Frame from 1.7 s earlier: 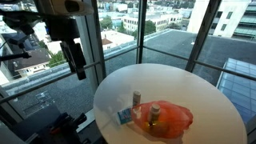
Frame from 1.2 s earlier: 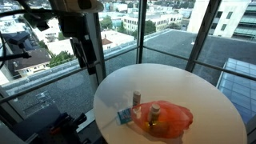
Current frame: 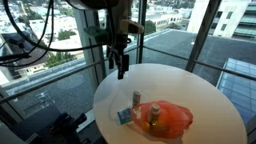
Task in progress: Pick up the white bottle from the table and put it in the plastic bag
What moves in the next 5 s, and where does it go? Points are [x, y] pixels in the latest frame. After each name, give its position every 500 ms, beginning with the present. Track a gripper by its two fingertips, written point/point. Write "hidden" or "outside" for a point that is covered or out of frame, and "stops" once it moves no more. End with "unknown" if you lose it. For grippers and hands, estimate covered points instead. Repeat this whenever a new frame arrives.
gripper: [120, 79]/[112, 70] [132, 84]/[123, 75] [135, 88]/[126, 79] [135, 89]/[126, 79] [138, 91]/[129, 81] [141, 94]/[133, 85] [143, 98]/[135, 88] [144, 99]/[135, 89] [144, 98]/[134, 90] [142, 99]/[132, 91] [139, 99]/[134, 94]

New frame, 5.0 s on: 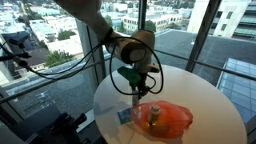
white bottle: [136, 100] [142, 94] [147, 88] [156, 83] [162, 88] [164, 95] [165, 101] [165, 103] [165, 104] [163, 106] [162, 107]
gripper: [139, 99]/[134, 94] [142, 96]/[137, 91] [150, 87]/[145, 82] [159, 82]/[153, 76] [166, 89]/[161, 82] [168, 95]/[162, 88] [167, 102]/[162, 94] [169, 103]/[164, 95] [169, 104]/[164, 96] [166, 106]/[162, 99] [165, 108]/[160, 101]

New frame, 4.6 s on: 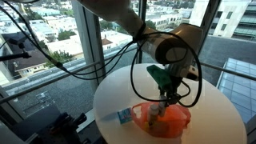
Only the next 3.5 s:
gripper: [166, 107]/[161, 99] [165, 108]/[160, 101] [167, 108]/[159, 97] [166, 104]/[158, 92] [160, 98]/[151, 87] [153, 91]/[143, 81] [145, 84]/[135, 75] [139, 80]/[128, 72]

